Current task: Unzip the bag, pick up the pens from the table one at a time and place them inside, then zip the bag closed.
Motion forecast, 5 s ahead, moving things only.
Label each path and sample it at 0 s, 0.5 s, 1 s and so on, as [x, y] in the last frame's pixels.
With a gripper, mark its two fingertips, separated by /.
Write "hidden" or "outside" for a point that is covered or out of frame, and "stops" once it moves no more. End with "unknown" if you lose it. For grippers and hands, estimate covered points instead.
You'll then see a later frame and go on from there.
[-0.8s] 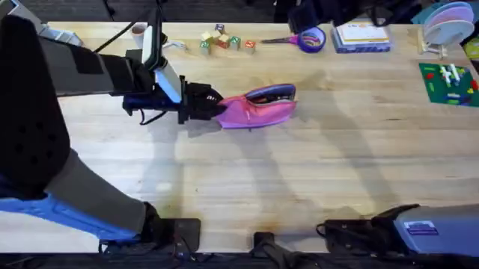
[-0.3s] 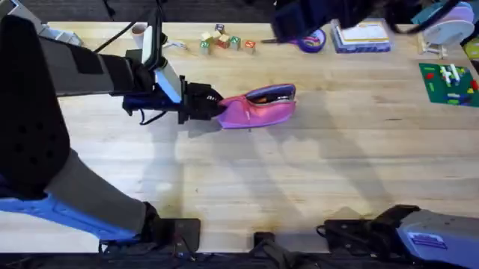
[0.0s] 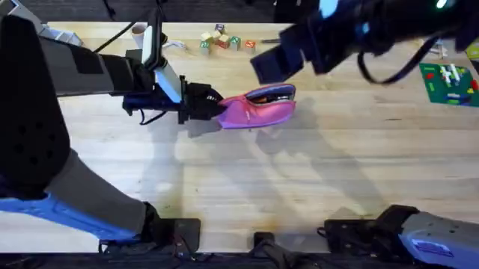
robot's right gripper: [260, 62]/[299, 40] [242, 90]/[284, 80] [229, 100]/[268, 96] [225, 111]/[260, 109] [222, 109]/[256, 107] [237, 106]/[251, 104] [241, 106]/[248, 105] [242, 104]/[248, 103] [245, 100]/[248, 100] [252, 92]/[252, 92] [271, 87]/[271, 87]

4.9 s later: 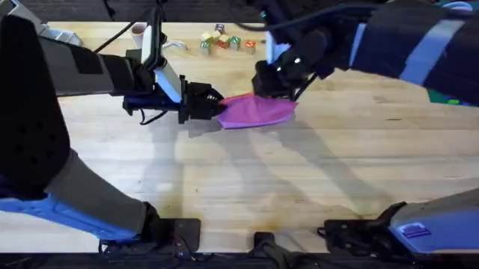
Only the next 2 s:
robot's right gripper: [263, 90]/[264, 90] [300, 76]/[301, 76] [303, 79]/[303, 79] [307, 79]/[307, 79] [305, 54]/[341, 56]

